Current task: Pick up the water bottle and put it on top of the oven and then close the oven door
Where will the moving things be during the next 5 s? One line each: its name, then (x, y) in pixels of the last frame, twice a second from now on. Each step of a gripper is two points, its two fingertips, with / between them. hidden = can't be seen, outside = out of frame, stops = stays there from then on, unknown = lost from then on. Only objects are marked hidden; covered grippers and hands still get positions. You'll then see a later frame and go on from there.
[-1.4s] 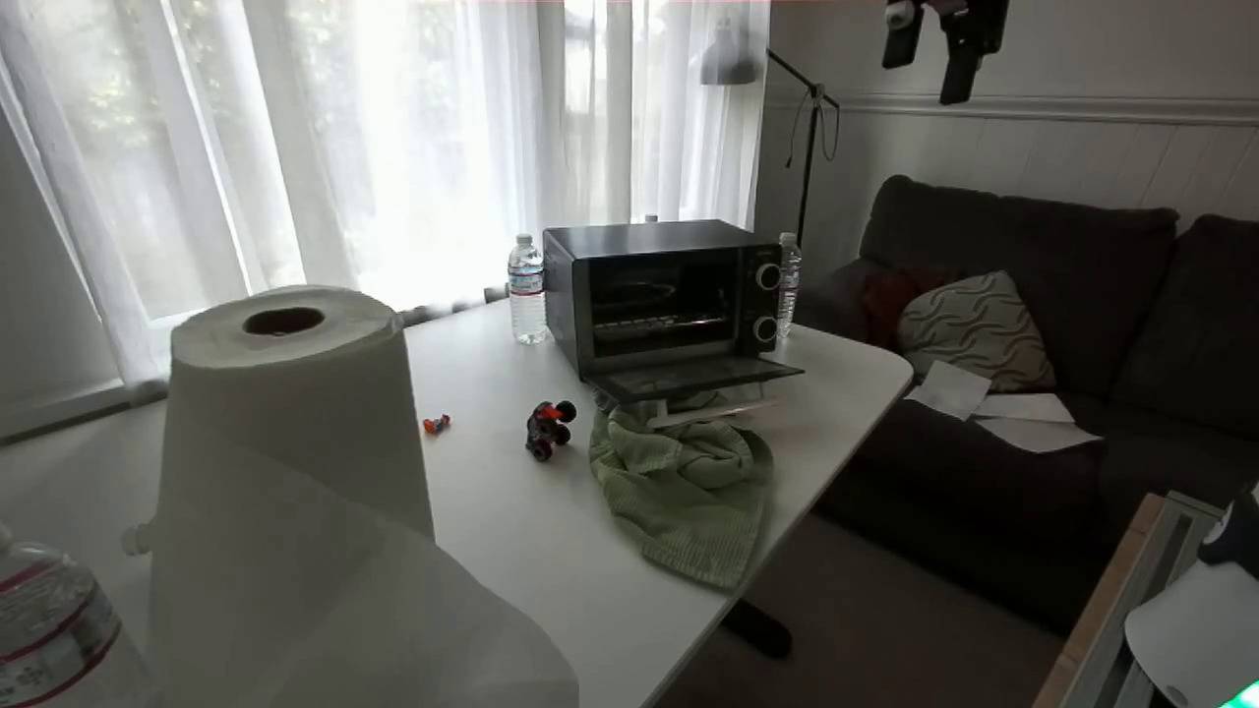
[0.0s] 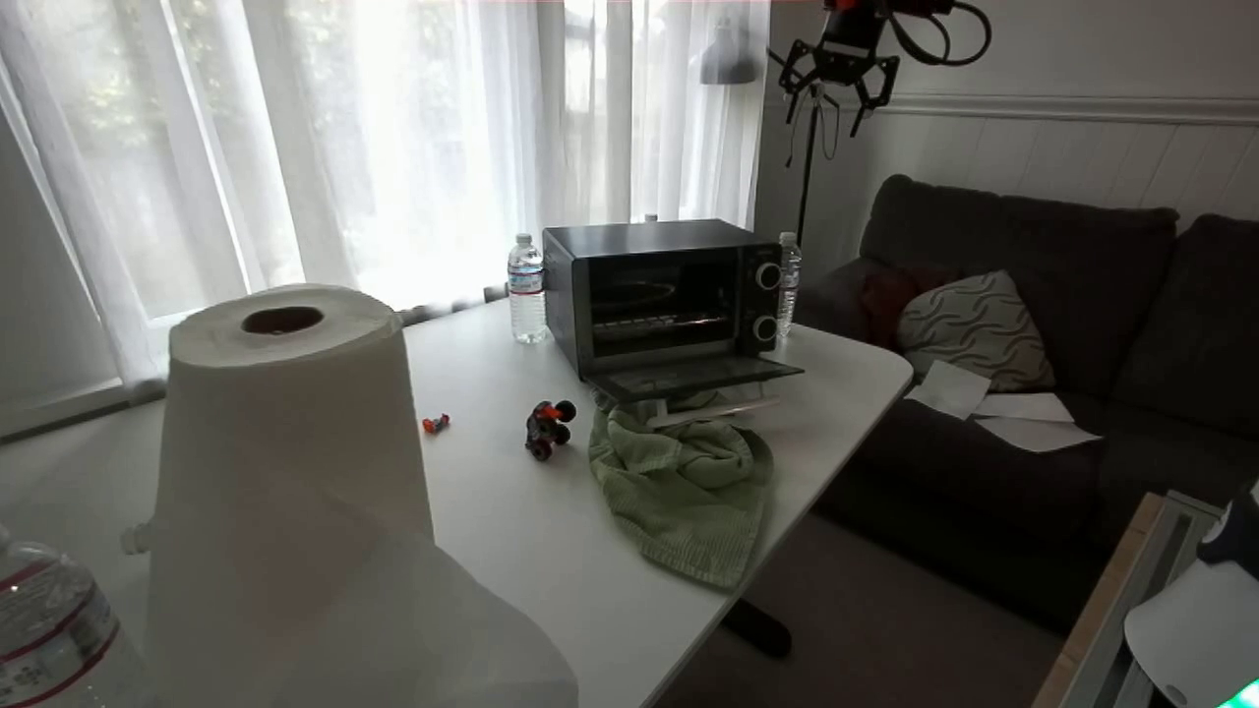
clear water bottle: (785, 287) (785, 287) (785, 287) (785, 287) (785, 287) (785, 287) (785, 287) (784, 282) (783, 266) (781, 251) (765, 207)
gripper: (851, 136)/(793, 125) (864, 180)/(811, 172) (863, 183)/(810, 175) (853, 194)/(800, 187) (838, 213)/(787, 206) (825, 228)/(777, 221) (806, 238)/(775, 233) (800, 239)/(780, 236) (798, 241)/(782, 239) (797, 224)/(781, 222) (793, 146)/(778, 142)

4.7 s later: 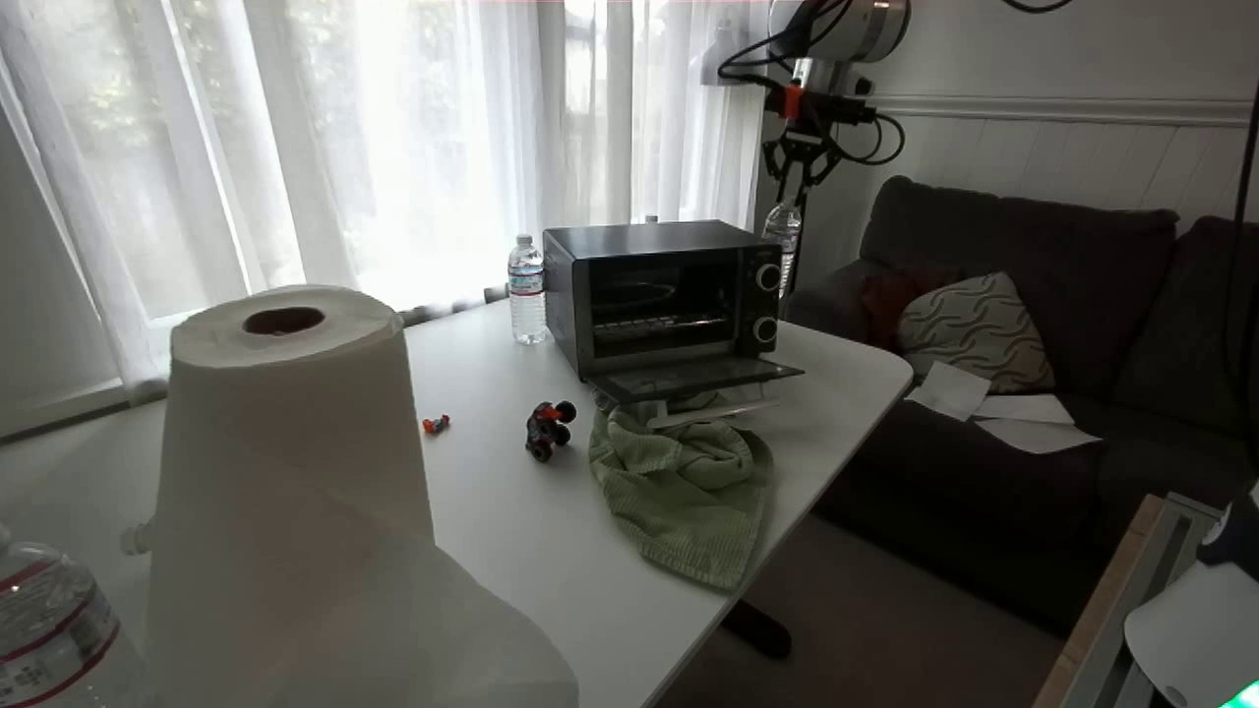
clear water bottle: (781, 246) (757, 187) (732, 138) (728, 154) (728, 167) (723, 170) stops
gripper: (797, 203)/(782, 200) (786, 116)/(770, 111) (762, 81)/(744, 76) (754, 96)/(737, 92) (752, 110)/(735, 106) (762, 98)/(724, 90) (778, 90)/(722, 80) (786, 129)/(731, 127) (786, 166)/(731, 162) (819, 227)/(760, 221) (835, 238)/(775, 232)

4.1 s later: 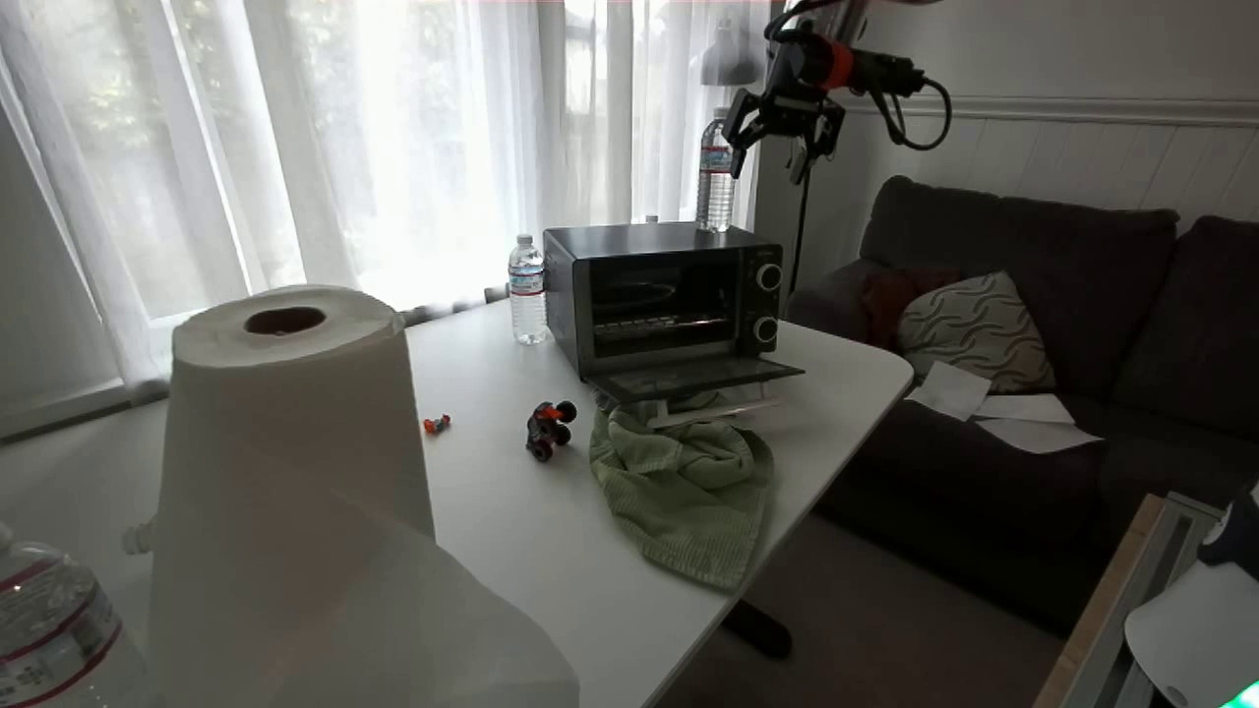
gripper: (792, 181)/(736, 176) (830, 237)/(770, 232) (836, 238)/(775, 232) (829, 255)/(768, 253) (823, 309)/(763, 313) (803, 350)/(765, 355) (780, 376)/(774, 377) (771, 385)/(771, 386) (767, 384)/(767, 384) (762, 390)/(761, 390) (756, 388)/(755, 388)

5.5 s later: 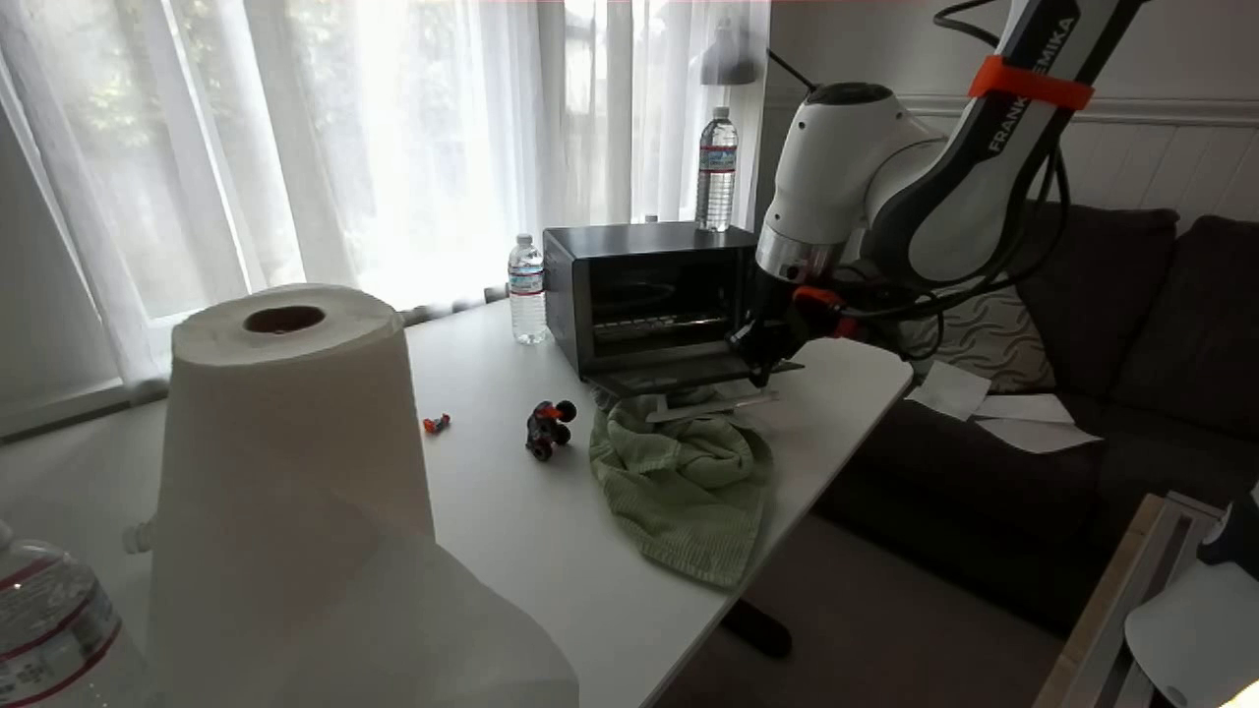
glass toaster oven door: (690, 372) (685, 348) (678, 330) (672, 318) (668, 315) stops
gripper: (755, 383)/(754, 383) (748, 338)/(748, 338) (736, 298)/(736, 298) (729, 268)/(729, 268) (722, 257)/(721, 257) (713, 244)/(712, 244) (706, 246)/(705, 246) (730, 256)/(729, 256) (781, 266)/(756, 272) (826, 271)/(770, 282) (822, 270)/(763, 279)

